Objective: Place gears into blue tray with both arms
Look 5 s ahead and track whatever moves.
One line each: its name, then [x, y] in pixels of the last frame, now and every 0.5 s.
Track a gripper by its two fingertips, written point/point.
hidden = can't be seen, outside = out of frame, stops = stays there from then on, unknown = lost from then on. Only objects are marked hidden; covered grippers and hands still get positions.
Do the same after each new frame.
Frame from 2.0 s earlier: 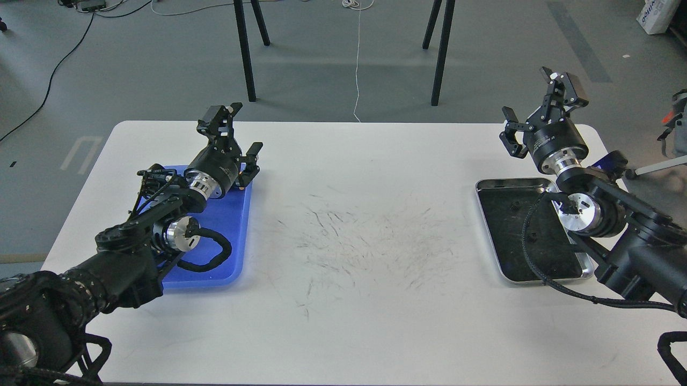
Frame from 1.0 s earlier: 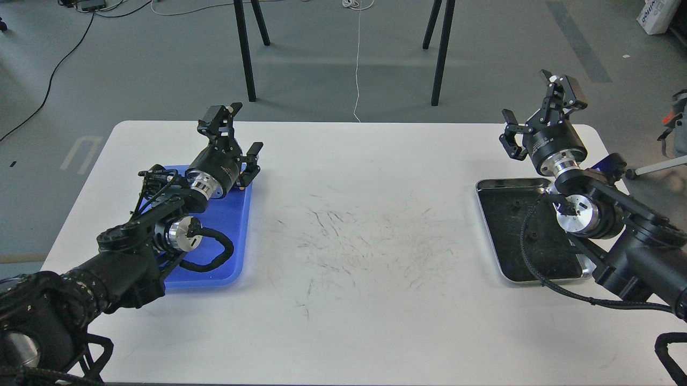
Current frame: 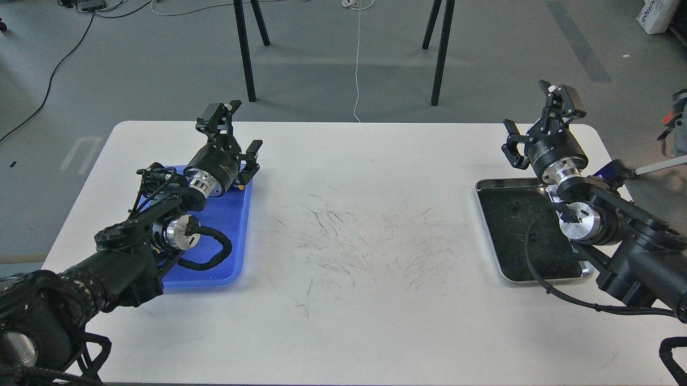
robot's left gripper: [236, 105]/[256, 140] [239, 105]/[257, 141] [241, 103]/[260, 139] [244, 104]/[263, 140] [245, 106]/[263, 142] stops
robot's right gripper: [538, 85]/[506, 120] [533, 79]/[507, 117] [532, 80]/[520, 117] [487, 110]/[501, 137] [482, 149]/[511, 156] [499, 159]/[532, 159] [507, 173]/[541, 167] [516, 198]/[550, 188] [522, 204]/[551, 196] [514, 205]/[535, 199] [516, 207]/[531, 202]

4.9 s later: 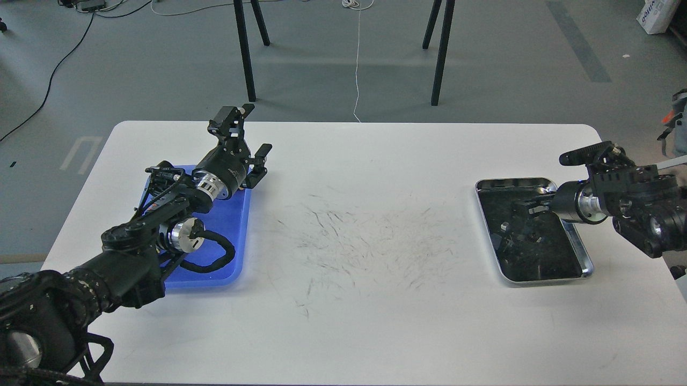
small black gear: [516, 206] [516, 206] [516, 206] [516, 206] [516, 206] [516, 206] [516, 206] [516, 206] [515, 204] [512, 197] [493, 190]
robot's right gripper: [516, 206]/[532, 201] [519, 207]/[528, 204] [509, 195]/[514, 193] [499, 196]/[515, 190] [511, 199]/[529, 194] [513, 200]/[529, 195] [508, 199]/[526, 194] [508, 201]/[519, 198] [510, 200]/[514, 199] [511, 194]/[512, 194] [507, 186]/[508, 185]

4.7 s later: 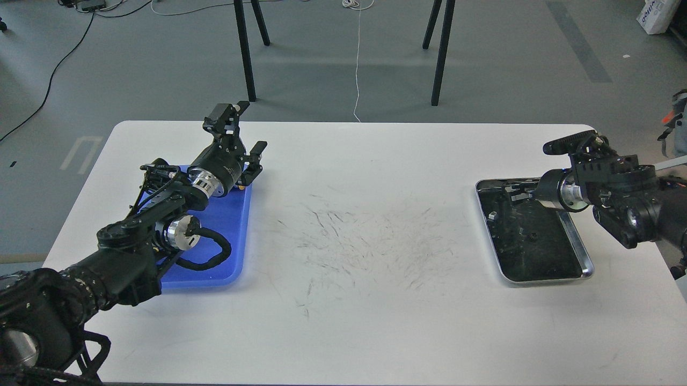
small black gear: [509, 193] [481, 188] [452, 182] [423, 178] [392, 179] [371, 190] [352, 206] [346, 224] [342, 231] stops
robot's right gripper: [509, 191]/[510, 190] [505, 174]/[506, 174] [483, 171]/[484, 171] [415, 180]/[415, 179] [393, 178]/[394, 178] [369, 186]/[370, 186] [354, 210]/[356, 210] [347, 230]/[350, 230] [343, 237]/[349, 237] [336, 230]/[359, 230] [332, 218]/[359, 218]

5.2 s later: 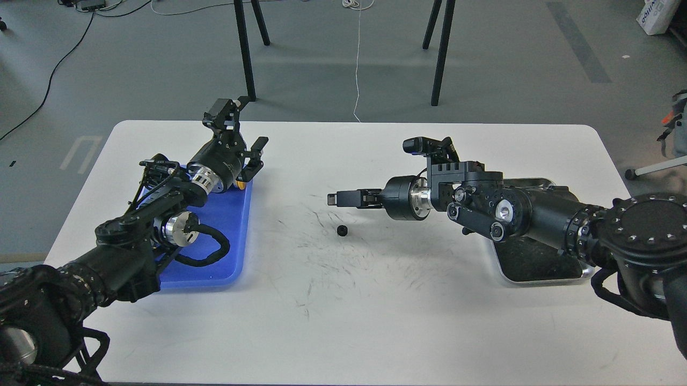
robot's left gripper: [245, 101]/[262, 137] [249, 102]/[266, 139] [255, 105]/[270, 141] [267, 104]/[280, 141] [288, 104]/[298, 141] [308, 127]/[304, 160] [332, 166]/[312, 185] [350, 195]/[321, 192] [353, 201]/[324, 192] [357, 220]/[332, 202] [356, 228]/[333, 209]
robot's right gripper: [330, 199]/[356, 199] [333, 133]/[360, 133] [338, 100]/[366, 109] [445, 42]/[463, 66] [550, 24]/[547, 64] [638, 12]/[605, 57] [634, 20]/[601, 65] [629, 24]/[596, 68] [620, 41]/[592, 83] [619, 44]/[592, 86] [623, 38]/[595, 81]

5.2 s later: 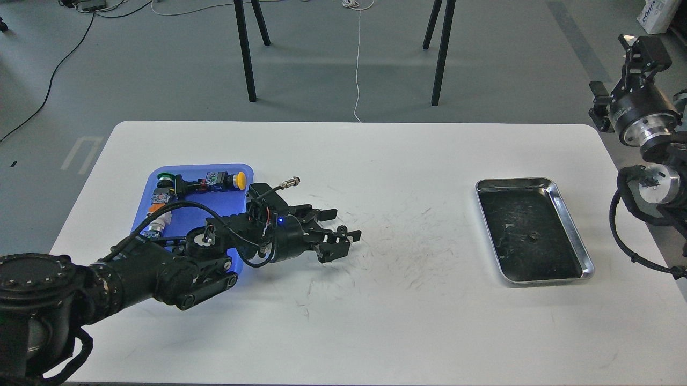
small black gear: [342, 231] [342, 231] [342, 231] [342, 231] [342, 231] [342, 231] [342, 231] [342, 231] [342, 231] [342, 224] [344, 189]
robot's left gripper: [360, 236]/[338, 216] [367, 241]/[348, 218] [375, 242]/[358, 220] [367, 237]/[351, 216] [359, 238]/[344, 216] [352, 239]/[341, 221] [346, 241]/[337, 224] [343, 243]/[336, 231] [343, 243]/[338, 233] [342, 228]/[337, 220] [352, 192]/[346, 185]
robot's right gripper: [623, 37]/[595, 80] [624, 34]/[596, 77] [626, 31]/[597, 75] [628, 21]/[598, 66] [628, 16]/[598, 61] [625, 16]/[596, 61] [625, 13]/[595, 58] [621, 17]/[592, 63] [606, 33]/[579, 76] [589, 49]/[566, 91] [585, 51]/[562, 92]

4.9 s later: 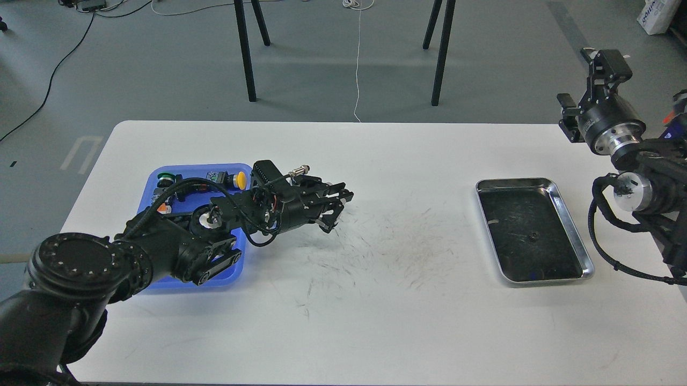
small black gear: [345, 193] [342, 160] [308, 149] [273, 151] [244, 183] [222, 201] [211, 204] [205, 207] [204, 212] stops
robot's left gripper: [351, 195]/[344, 187] [351, 165]/[343, 158] [319, 150]/[312, 143] [277, 157]/[269, 150] [249, 189]/[242, 180] [228, 205]/[222, 196] [217, 211]/[211, 201] [213, 214]/[206, 202] [215, 218]/[203, 196] [233, 150]/[214, 131] [258, 102]/[232, 93]

